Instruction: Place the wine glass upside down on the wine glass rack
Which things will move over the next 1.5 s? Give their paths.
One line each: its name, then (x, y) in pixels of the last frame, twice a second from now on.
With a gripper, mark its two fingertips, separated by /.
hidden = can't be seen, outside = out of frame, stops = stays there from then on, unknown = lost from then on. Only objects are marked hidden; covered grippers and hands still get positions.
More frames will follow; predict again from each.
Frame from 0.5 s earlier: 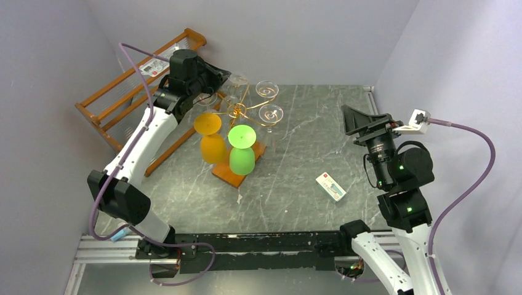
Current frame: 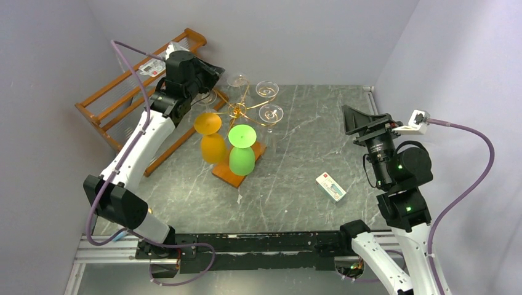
robot's left gripper: (221, 74)/(223, 70) (211, 64)/(221, 54) (166, 77)/(193, 76) (128, 145)/(158, 143)
robot's right gripper: (345, 105)/(355, 110) (344, 106)/(354, 112) (343, 125)/(363, 134) (354, 129)/(380, 137)

